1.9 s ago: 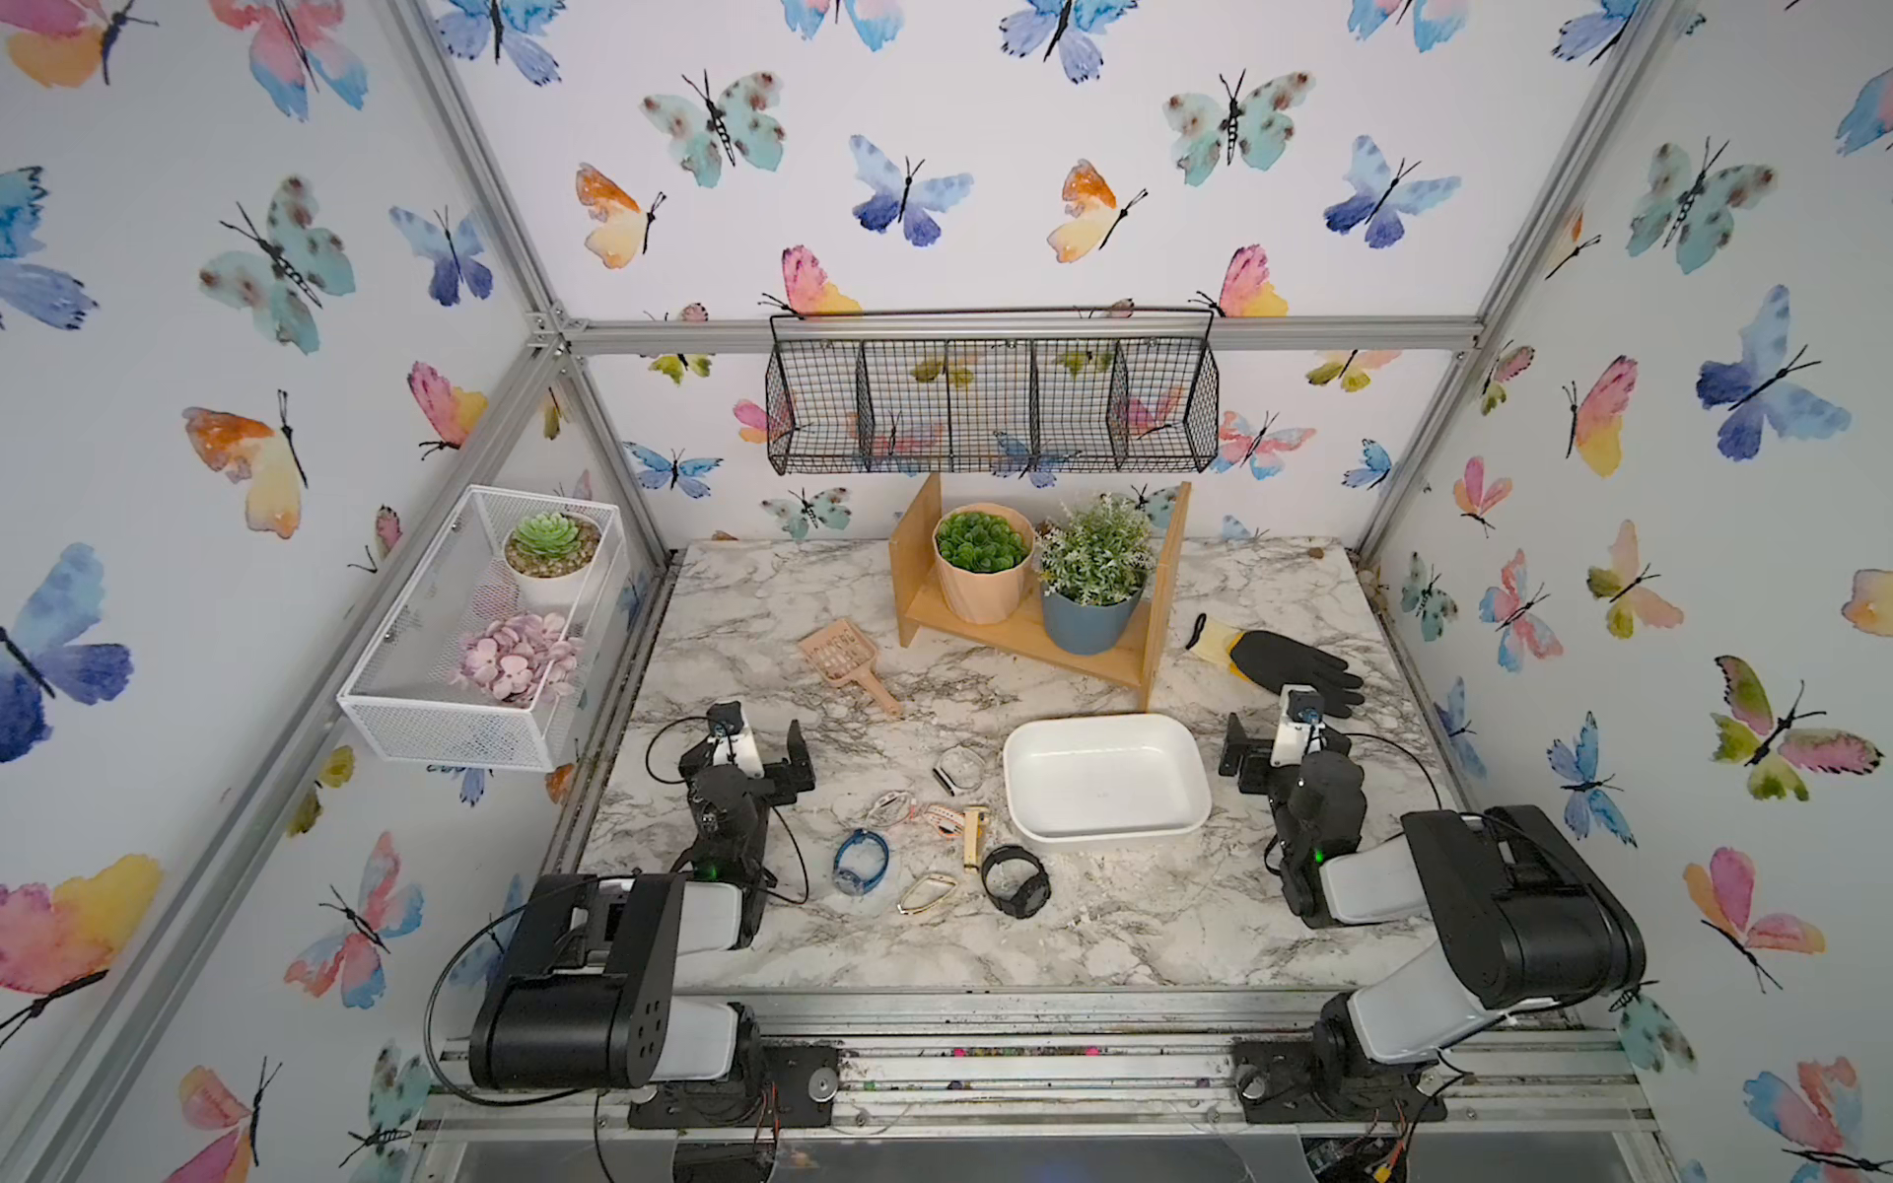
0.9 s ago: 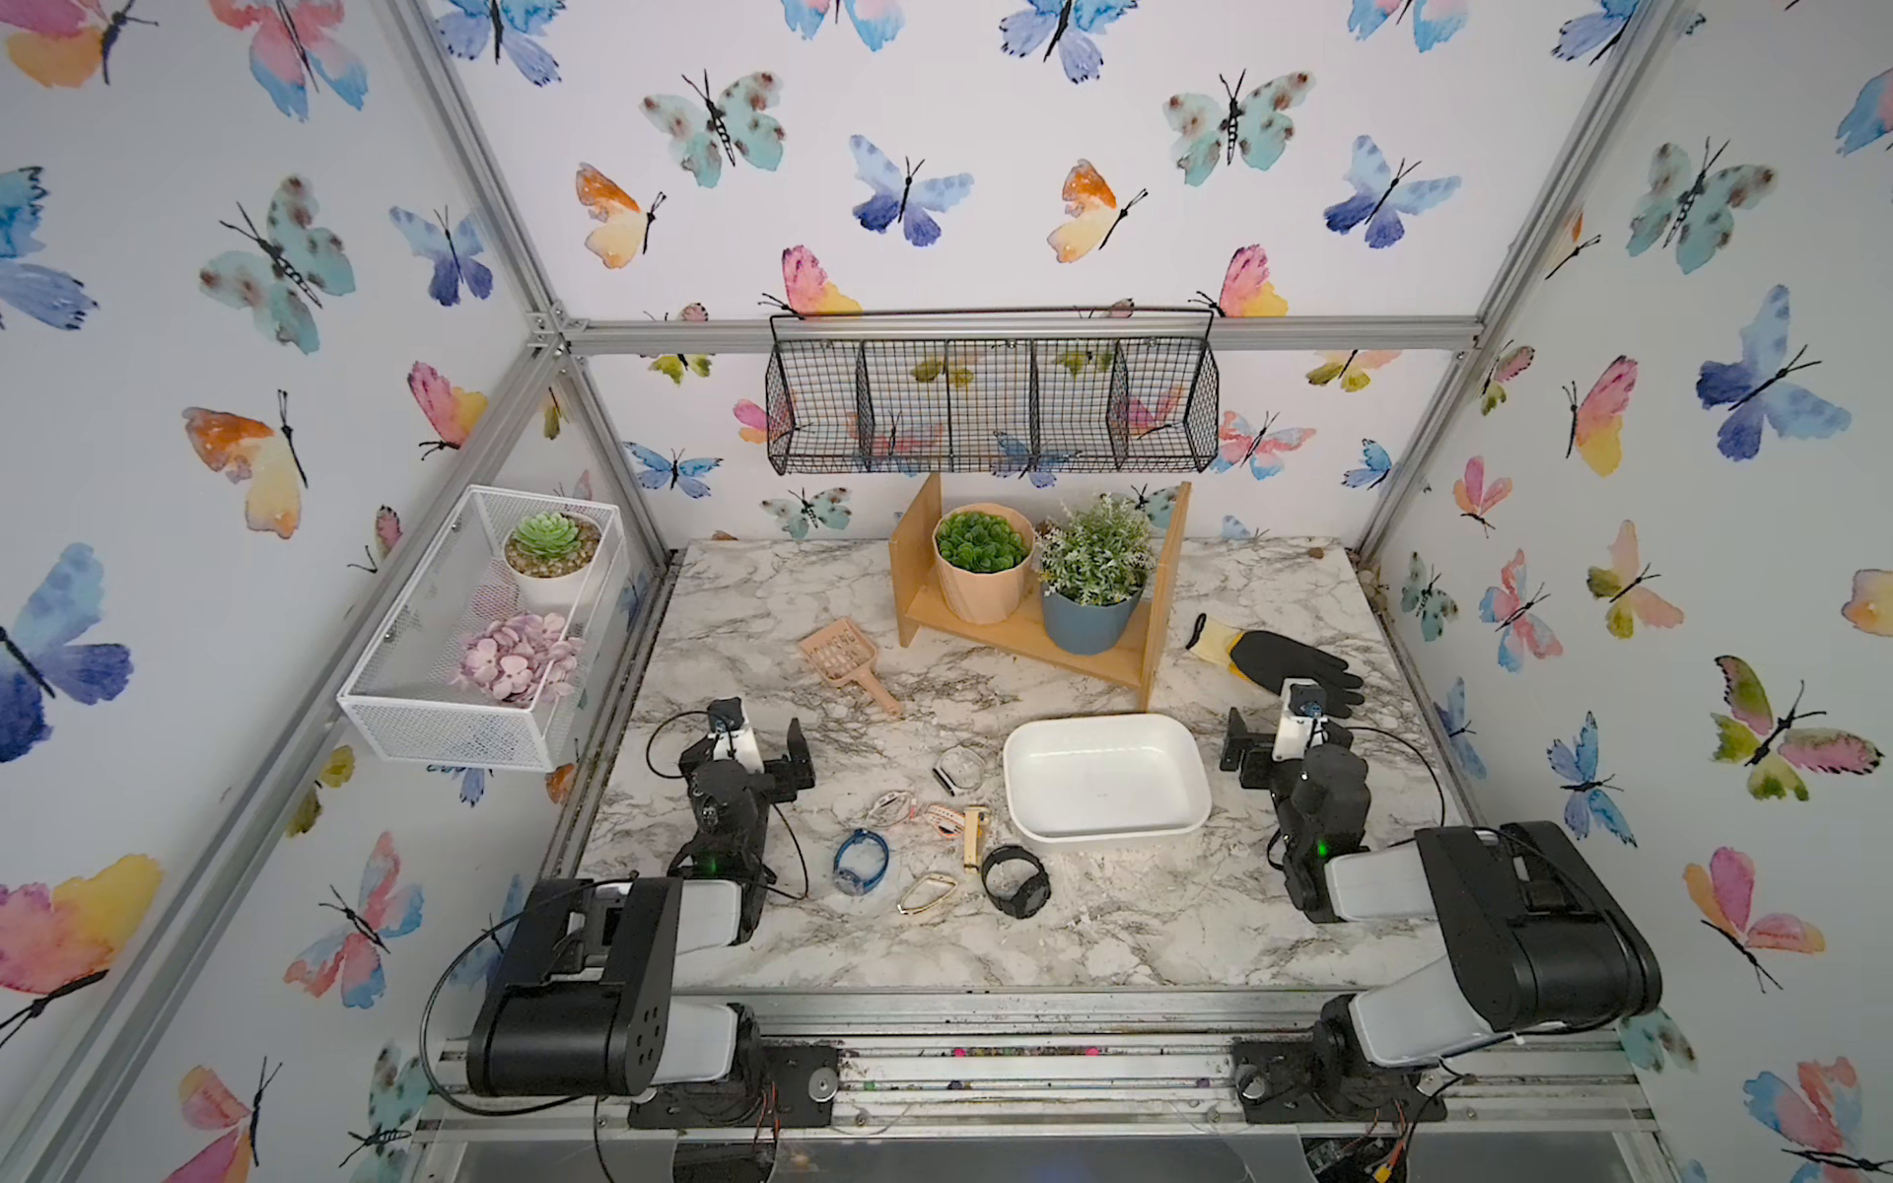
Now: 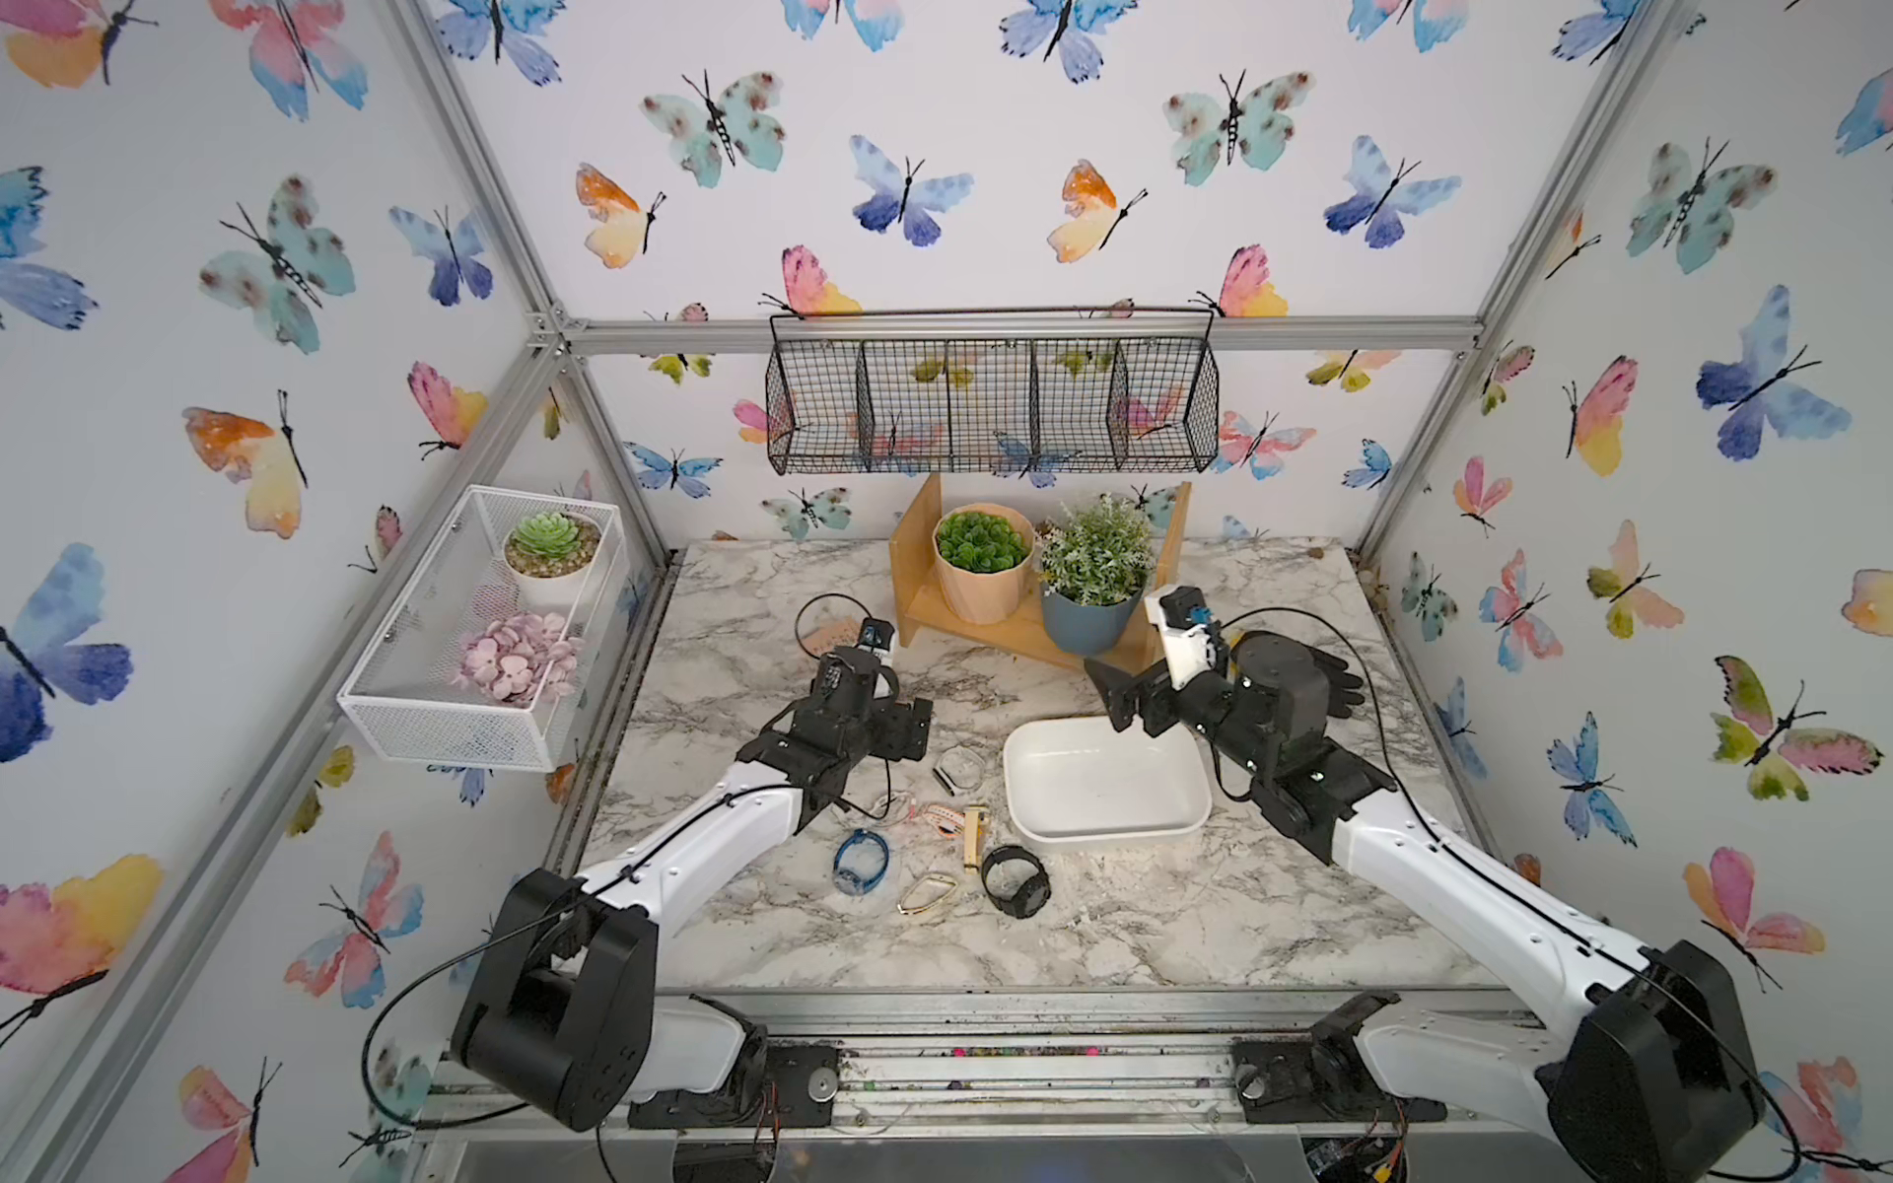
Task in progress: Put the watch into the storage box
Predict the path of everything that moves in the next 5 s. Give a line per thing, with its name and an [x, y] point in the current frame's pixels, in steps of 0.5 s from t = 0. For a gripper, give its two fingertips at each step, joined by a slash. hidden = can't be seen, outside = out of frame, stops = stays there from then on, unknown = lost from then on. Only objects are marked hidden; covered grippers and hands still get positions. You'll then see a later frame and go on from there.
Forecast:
silver watch: [958, 772] [958, 772] [958, 772] [960, 772] [968, 758] [996, 746] [1038, 762] stops
left gripper: [879, 698]/[929, 707] [893, 725]/[935, 733] [913, 751]/[948, 763] [929, 763]/[948, 773] [946, 751]/[955, 757] [976, 736]/[985, 742] [1020, 752]/[1029, 758] [1046, 757]/[1055, 763] [1040, 756]/[1055, 763] [1026, 735]/[1063, 745] [971, 704]/[1021, 709]
right gripper: [1085, 662]/[1145, 657] [1021, 736]/[1071, 725] [1021, 739]/[1069, 728] [1021, 742]/[1068, 731] [1018, 753]/[1067, 741] [1017, 767]/[1066, 755] [1044, 745]/[1091, 735] [1084, 719]/[1132, 710] [1095, 721]/[1142, 712] [1096, 724]/[1143, 716] [1059, 740]/[1105, 729]

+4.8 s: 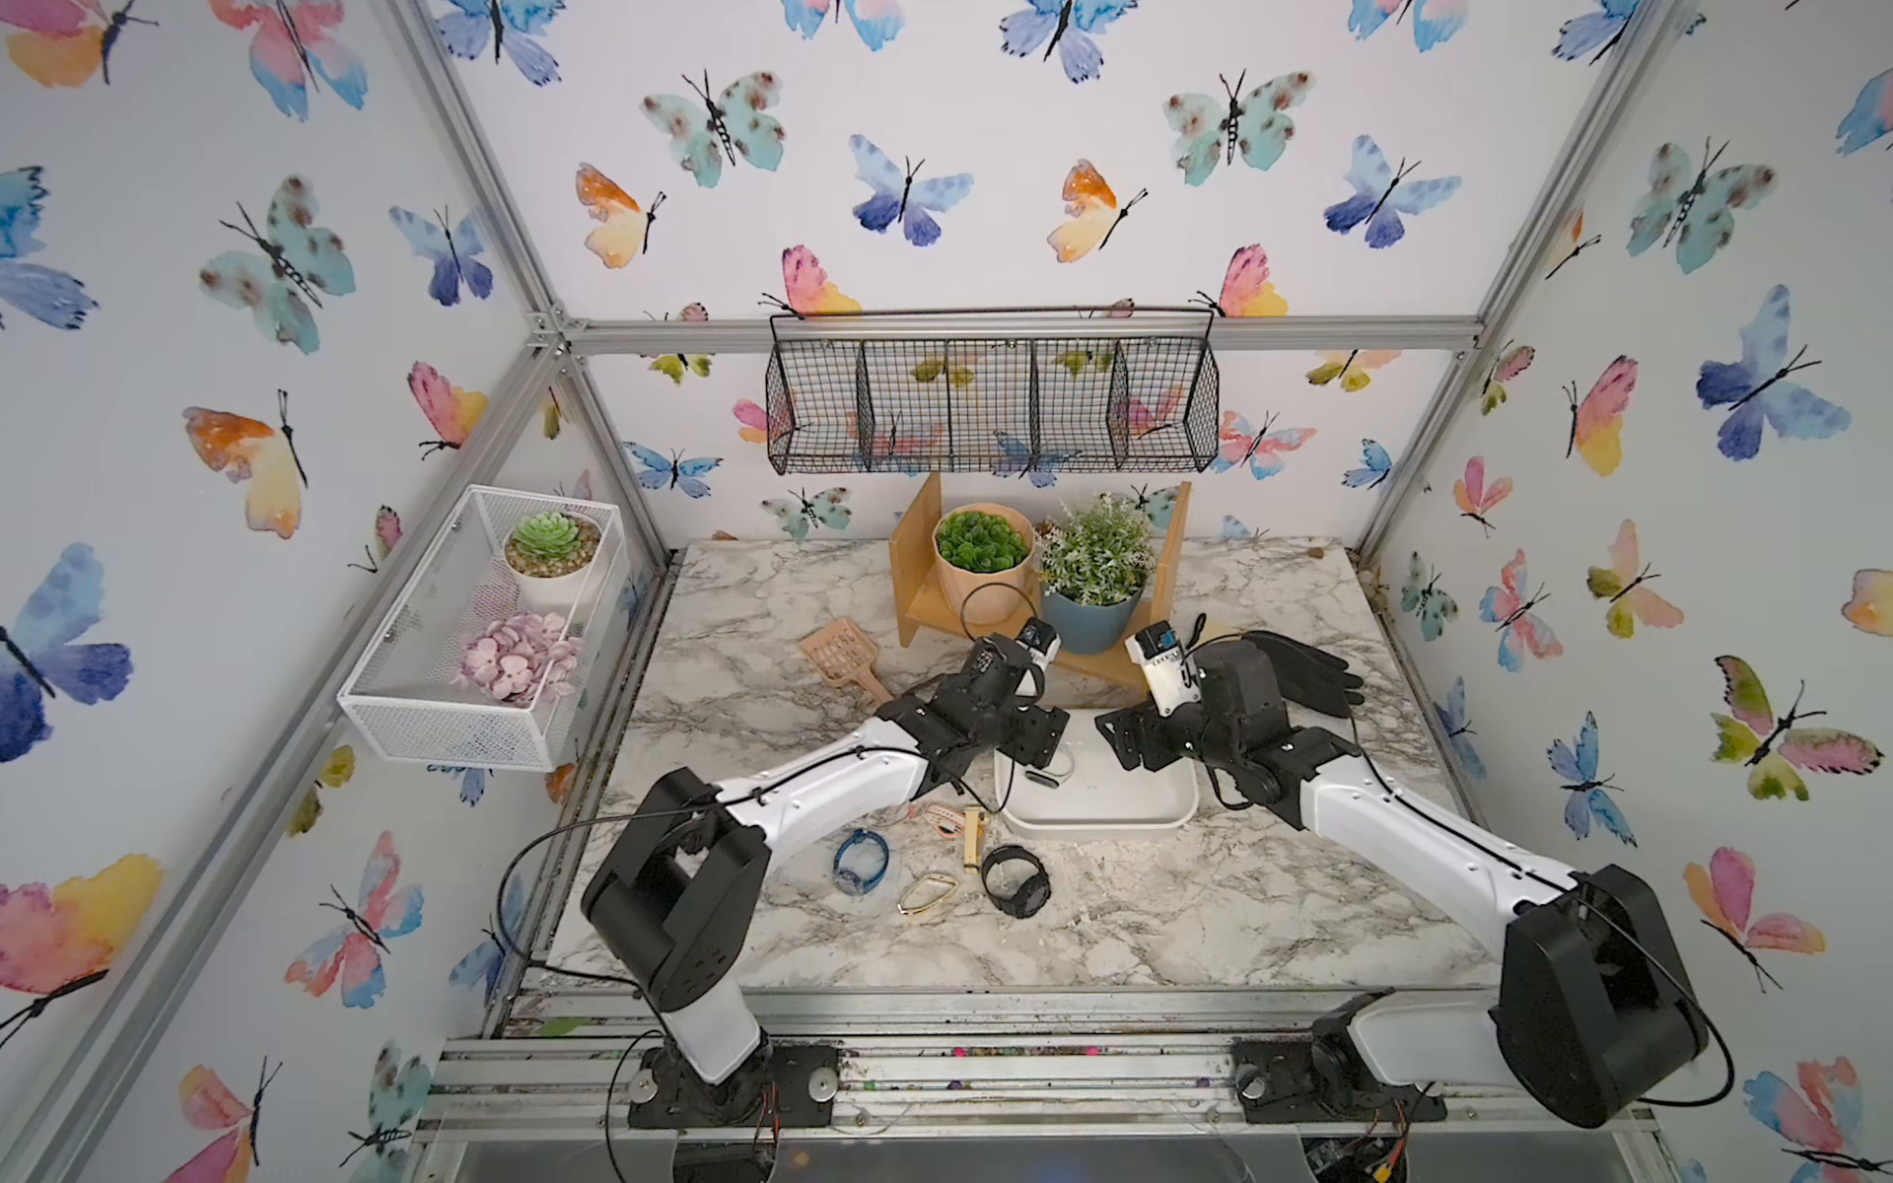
white and pink watch: [890, 810] [890, 810] [890, 810] [890, 810] [890, 810] [890, 810] [890, 810] [899, 769] [998, 730] [1088, 752] [1106, 769]
left gripper: [1021, 710]/[1068, 719] [896, 695]/[950, 695] [803, 710]/[859, 707] [793, 725]/[849, 725] [796, 728]/[849, 728] [796, 728]/[849, 728] [796, 728]/[849, 728] [815, 722]/[868, 722] [899, 727]/[936, 735] [977, 744]/[1009, 758] [977, 743]/[1010, 755]
right gripper: [1094, 719]/[1142, 713] [1006, 772]/[1050, 754] [918, 776]/[959, 758] [896, 796]/[932, 778] [890, 796]/[926, 778] [899, 804]/[920, 793] [905, 807]/[914, 801] [902, 769]/[911, 763] [1007, 733]/[1016, 727] [1086, 744]/[1095, 738] [1104, 765]/[1113, 759]

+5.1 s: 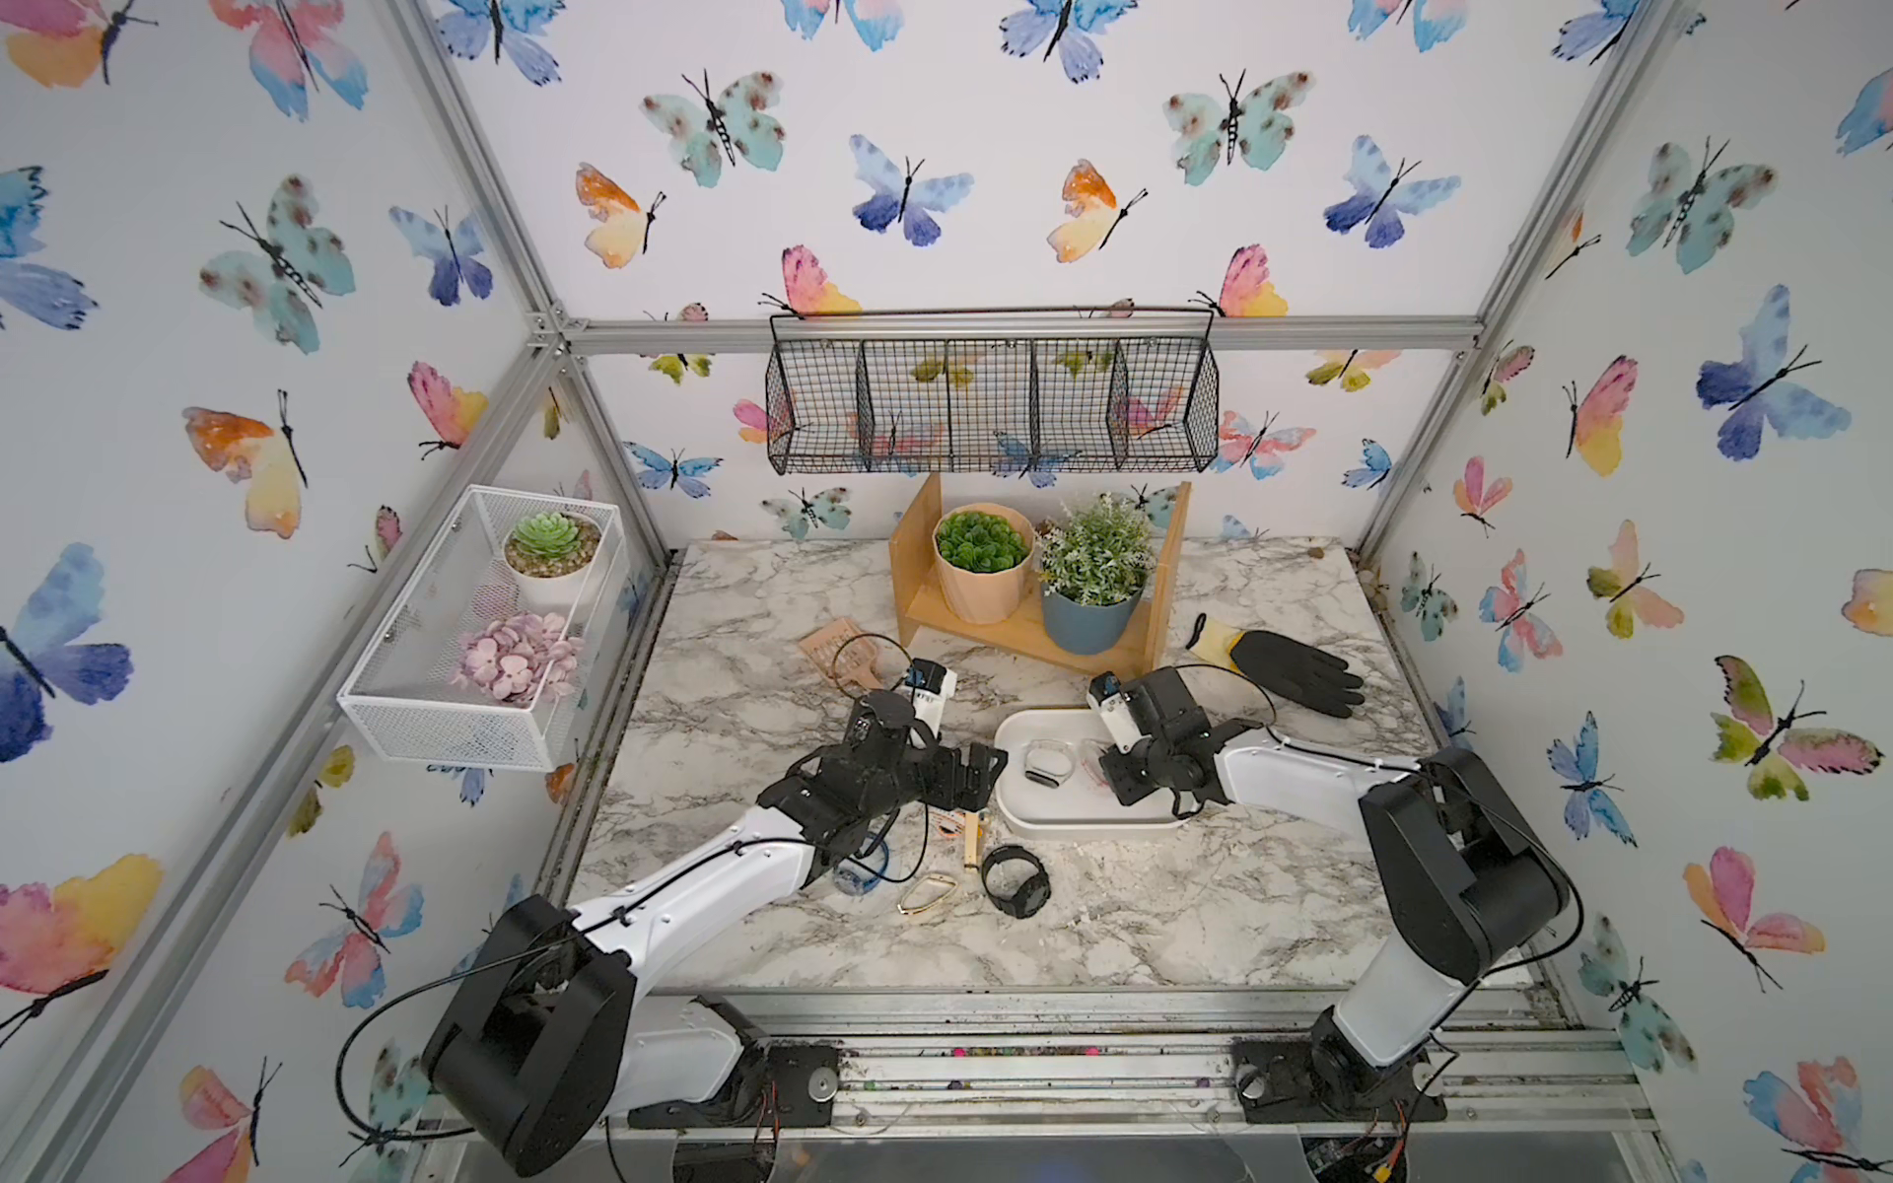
blue watch: [861, 861] [861, 861] [861, 861] [861, 861] [861, 861] [862, 859] [875, 840] [899, 780] [967, 756] [1034, 758] [1067, 775]
left gripper: [976, 742]/[1009, 754] [951, 742]/[990, 756] [901, 743]/[947, 749] [855, 776]/[899, 781] [842, 820]/[881, 829] [848, 846]/[878, 854] [865, 837]/[877, 840] [883, 778]/[895, 781] [946, 758]/[955, 764] [1015, 757]/[1024, 763] [1053, 769]/[1063, 776]
right gripper: [1106, 769]/[1115, 763] [1097, 762]/[1125, 752] [1074, 748]/[1107, 736] [1019, 754]/[1055, 739] [988, 772]/[1023, 754] [988, 772]/[1023, 754] [986, 773]/[1022, 755] [976, 783]/[1011, 761] [991, 771]/[1024, 740] [1060, 736]/[1096, 716] [1085, 732]/[1123, 717]

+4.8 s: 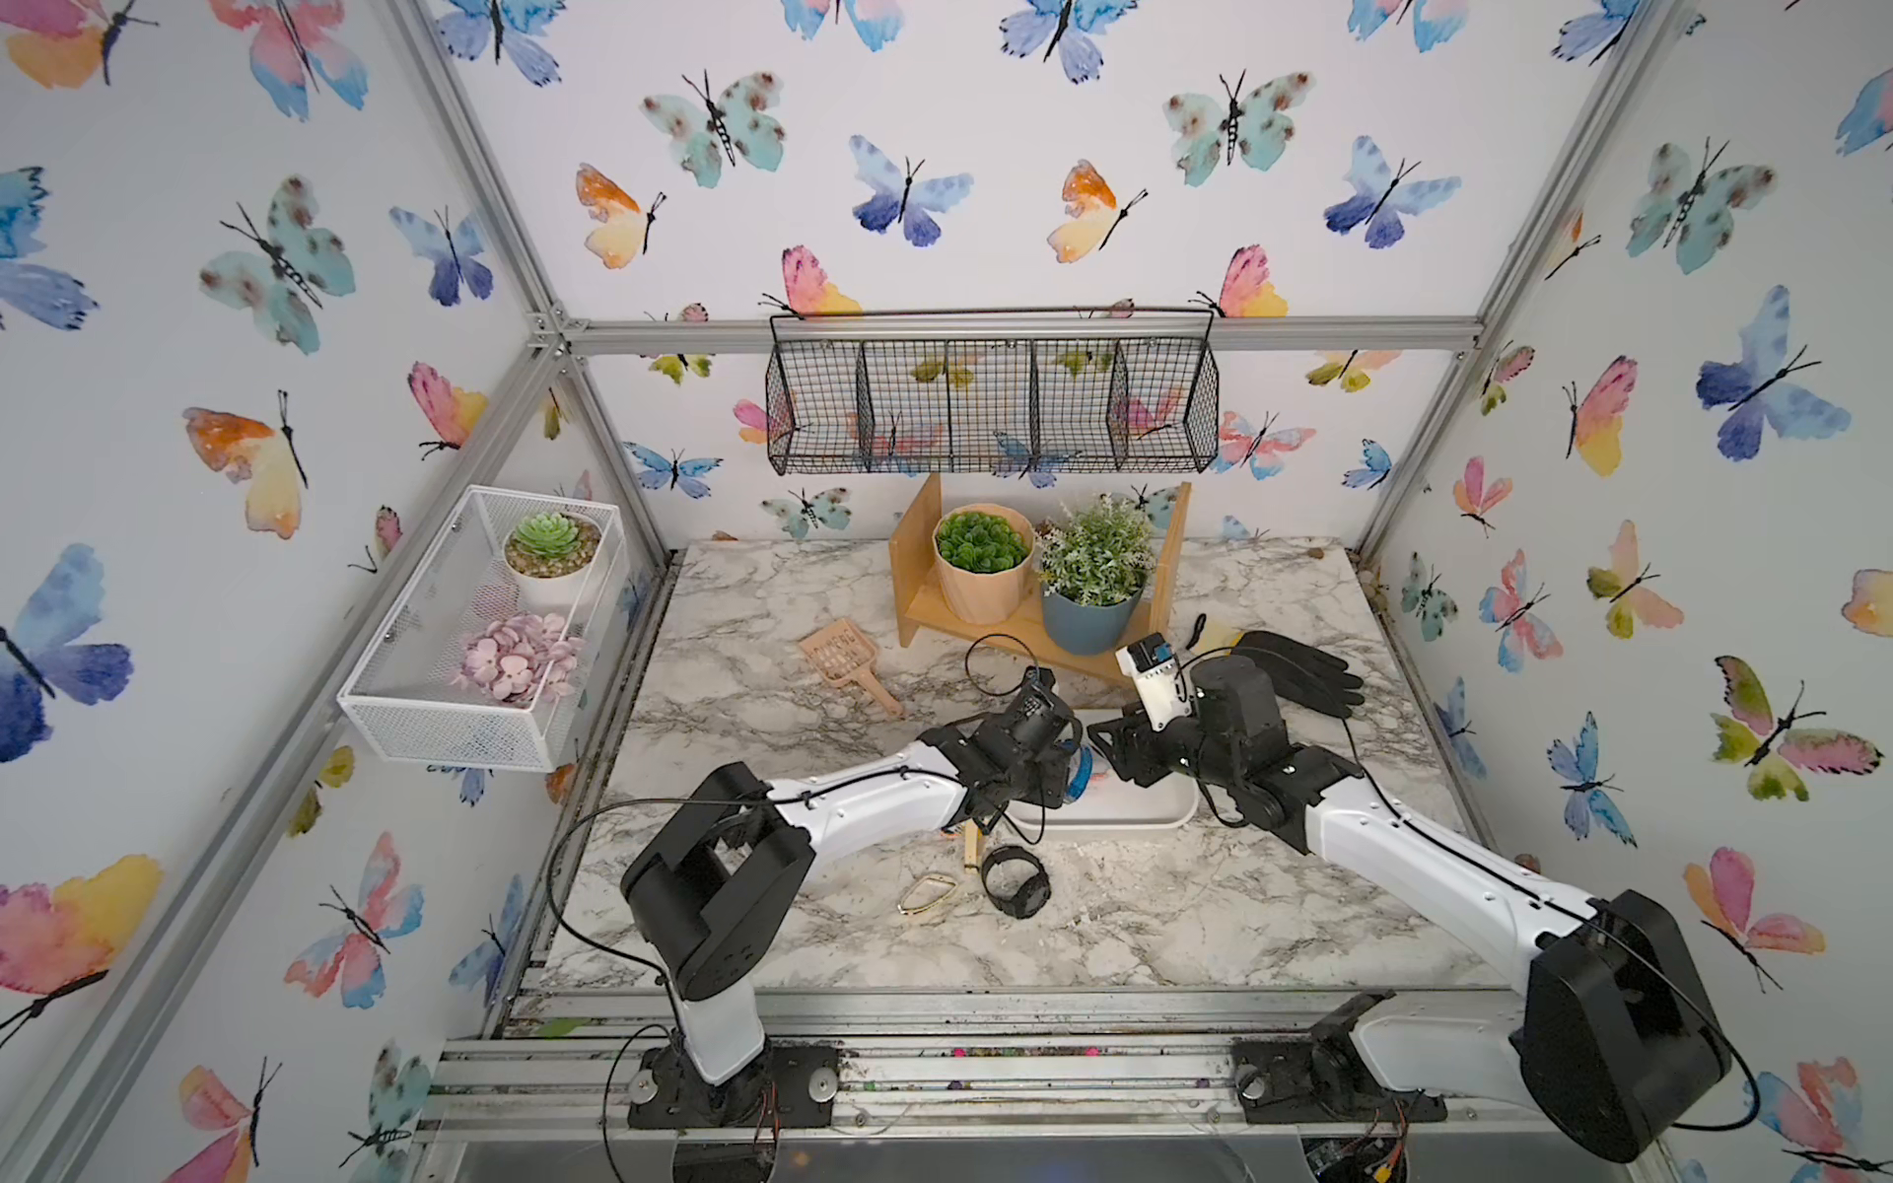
rose gold watch: hidden hidden [943, 819] [943, 819] [943, 819] [943, 819] hidden hidden [935, 825] [945, 791] [1050, 759]
left gripper: [1056, 766]/[1065, 772] [1046, 776]/[1061, 784] [1032, 768]/[1061, 779] [923, 728]/[963, 737] [846, 750]/[888, 756] [832, 767]/[873, 773] [831, 769]/[872, 775] [831, 769]/[872, 775] [831, 769]/[872, 775] [849, 770]/[890, 776] [947, 778]/[981, 788]
right gripper: [1085, 731]/[1124, 716] [1084, 735]/[1122, 720] [1080, 736]/[1119, 722] [1011, 782]/[1047, 765] [951, 808]/[984, 792] [933, 815]/[963, 803] [935, 820]/[956, 810] [936, 821]/[949, 813] [932, 819]/[941, 813] [944, 785]/[953, 779] [1048, 753]/[1057, 747]

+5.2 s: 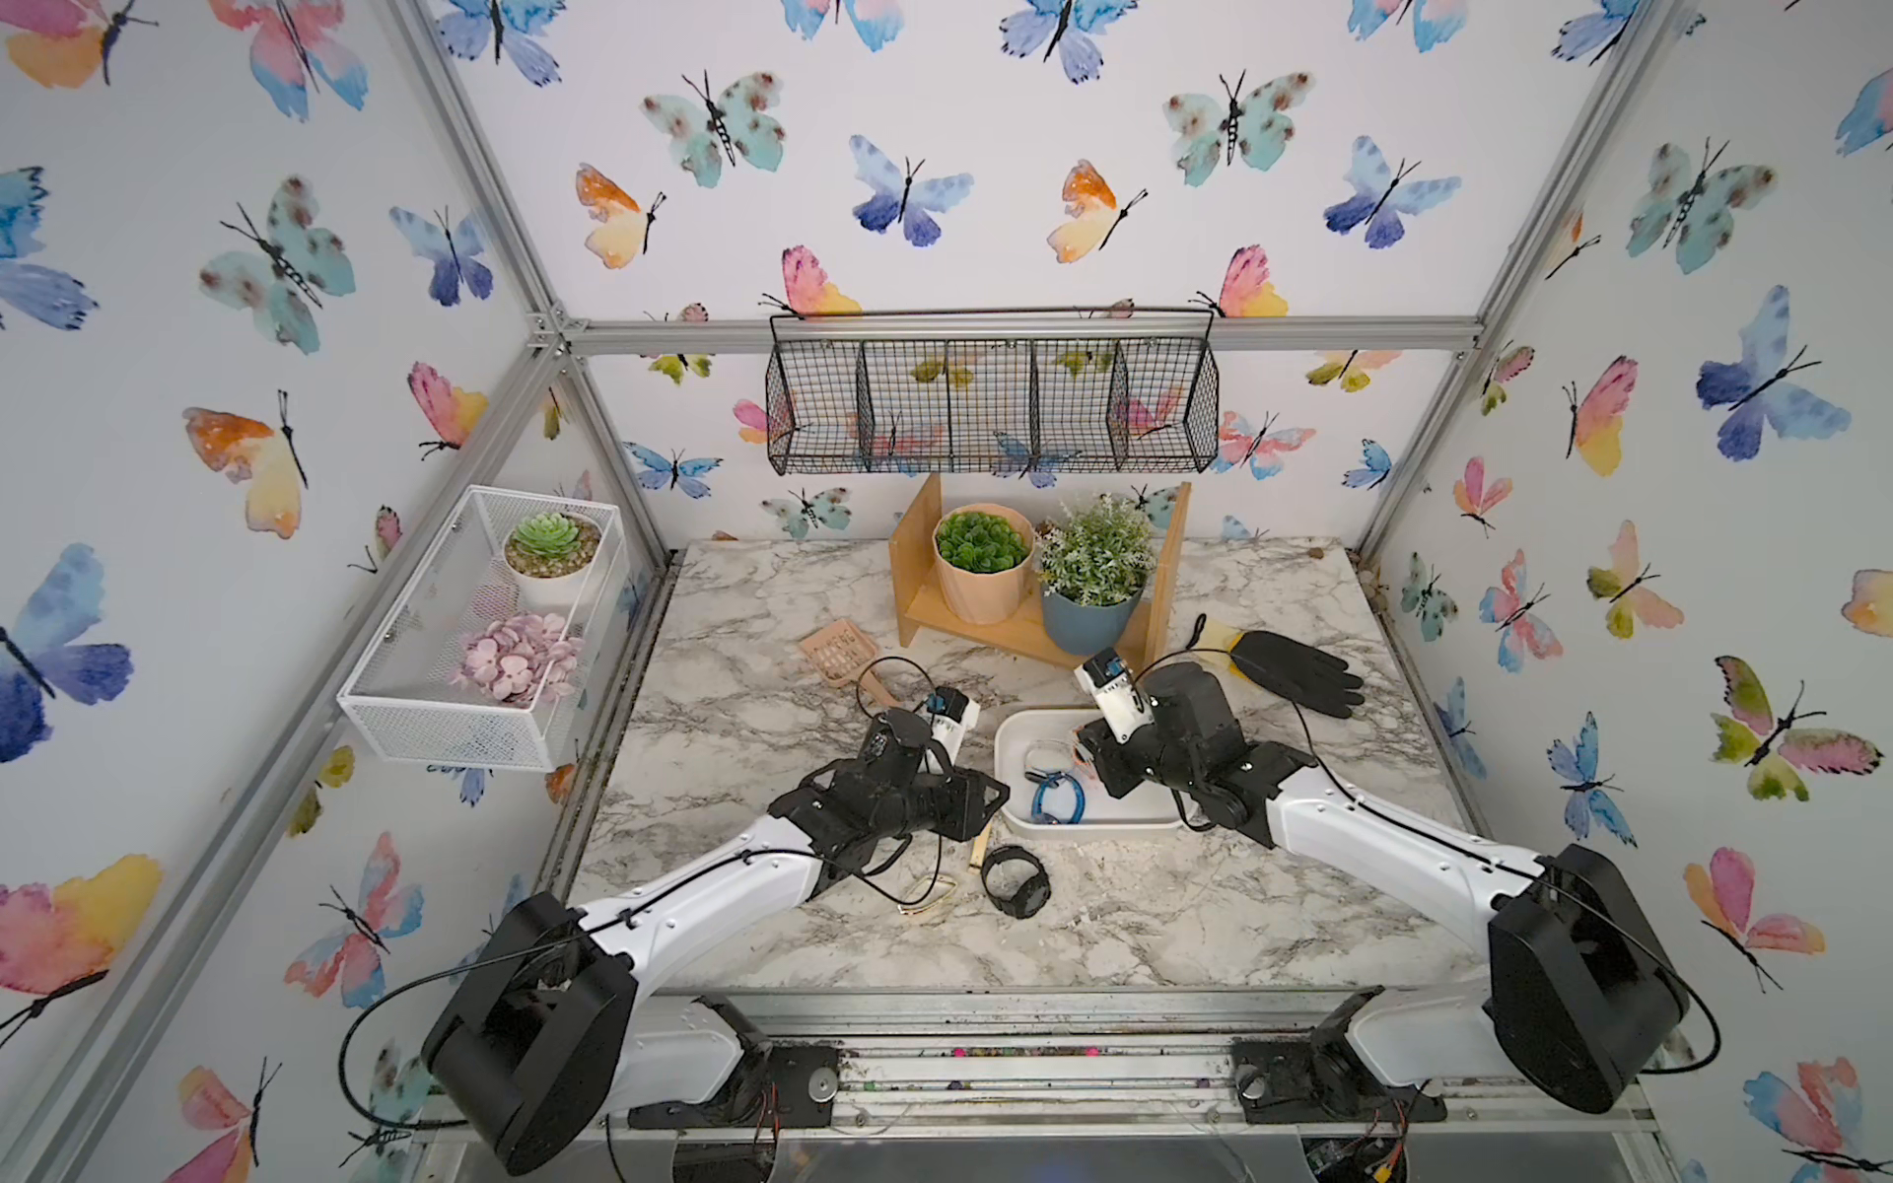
left gripper: [979, 781]/[1012, 793] [984, 781]/[1015, 793] [989, 781]/[1019, 793] [960, 764]/[991, 774] [894, 755]/[929, 764] [839, 784]/[875, 792] [824, 781]/[860, 790] [822, 781]/[858, 790] [822, 781]/[858, 790] [840, 774]/[876, 781] [888, 763]/[922, 772]
right gripper: [1083, 742]/[1092, 736] [1087, 757]/[1103, 746] [1092, 772]/[1114, 756] [1074, 774]/[1102, 756] [1014, 805]/[1043, 785] [942, 883]/[968, 859] [922, 908]/[939, 879] [920, 921]/[930, 892] [925, 916]/[929, 903] [931, 904]/[934, 895] [968, 856]/[972, 847]

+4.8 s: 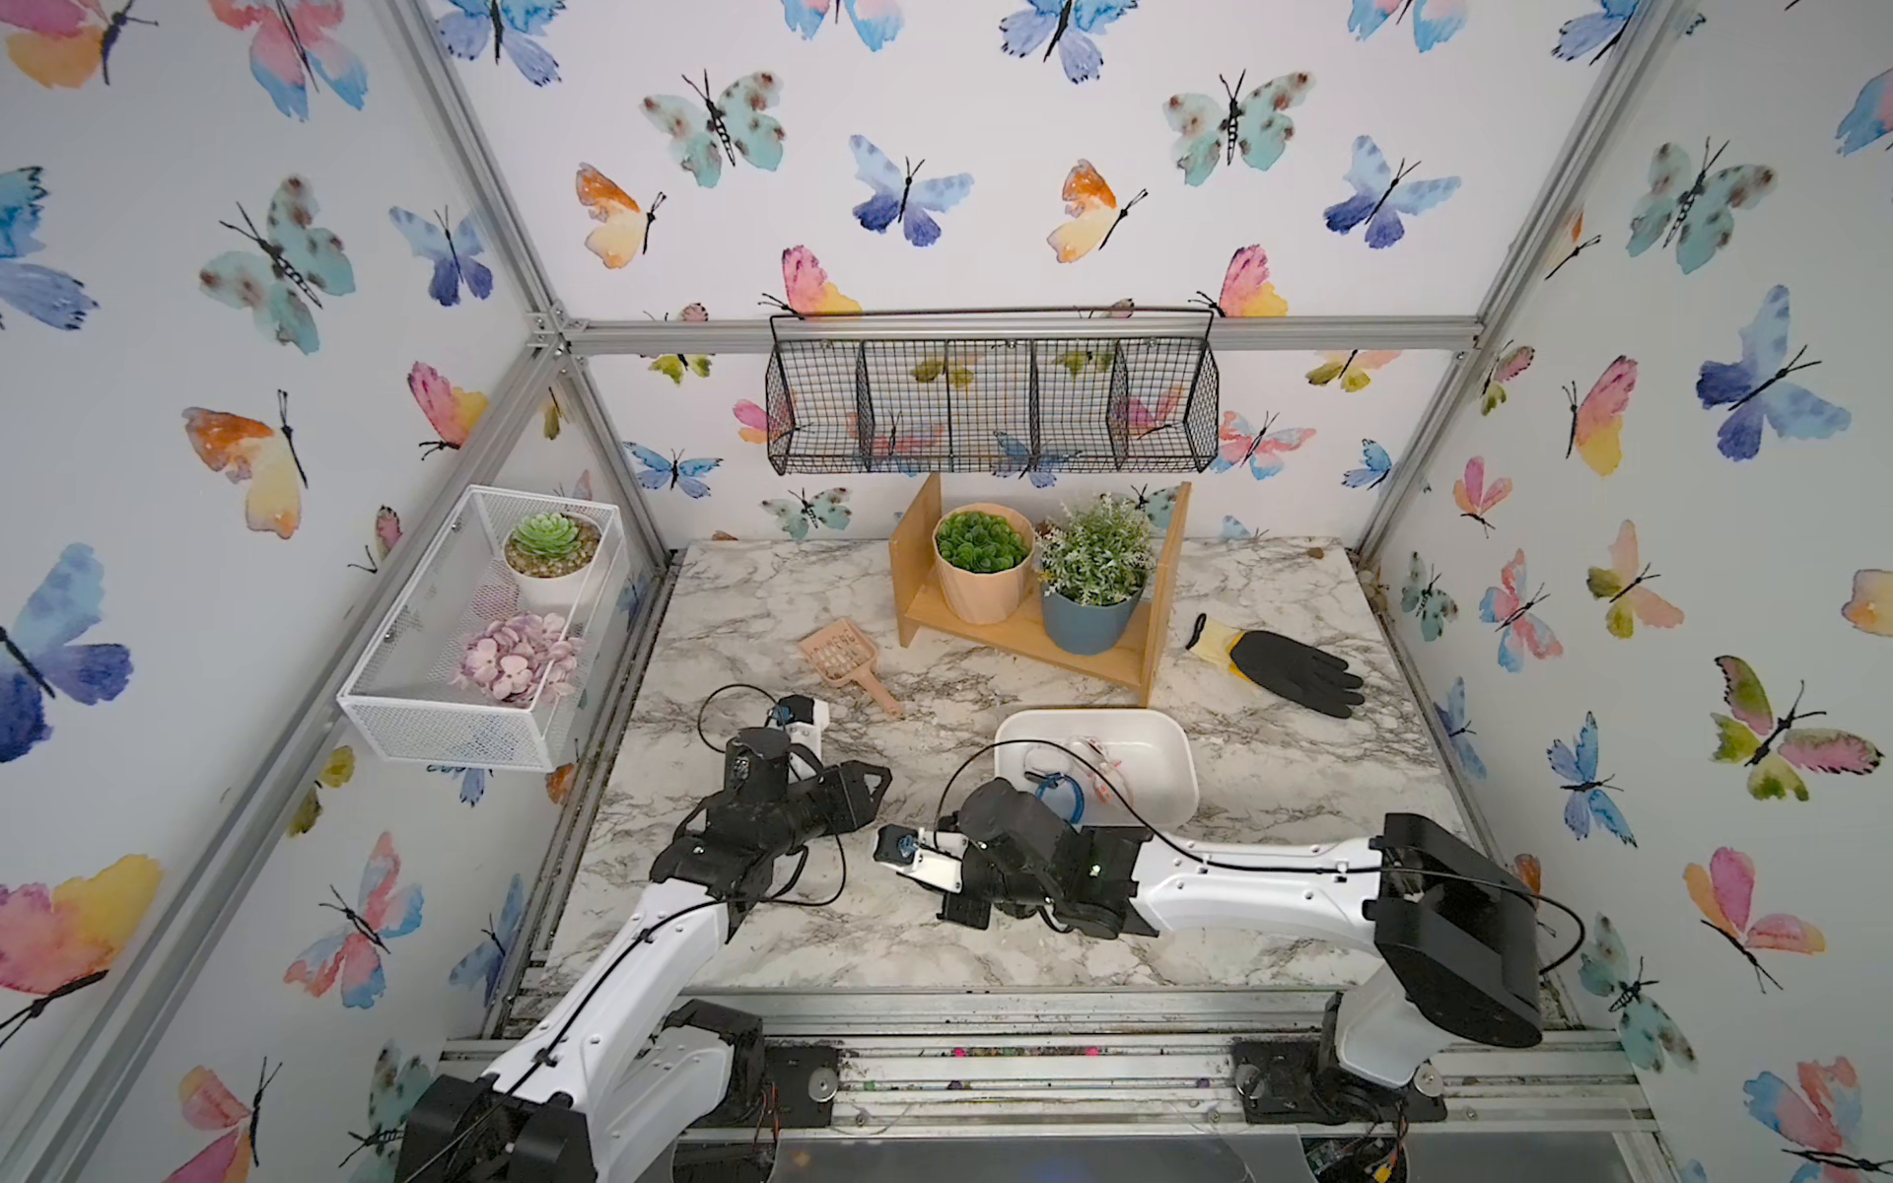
left gripper: [858, 766]/[893, 772] [923, 759]/[954, 772] [993, 754]/[1021, 770] [1050, 751]/[1077, 769] [1048, 752]/[1075, 770] [1031, 758]/[1057, 775] [983, 765]/[1008, 781] [967, 805]/[984, 830] [969, 820]/[984, 847] stops
right gripper: [938, 893]/[941, 884] [1003, 814]/[1008, 805] [1064, 769]/[1072, 761] [1112, 745]/[1121, 739] [1112, 758]/[1126, 751] [1110, 757]/[1134, 746] [1113, 744]/[1140, 735] [1097, 733]/[1129, 724] stops

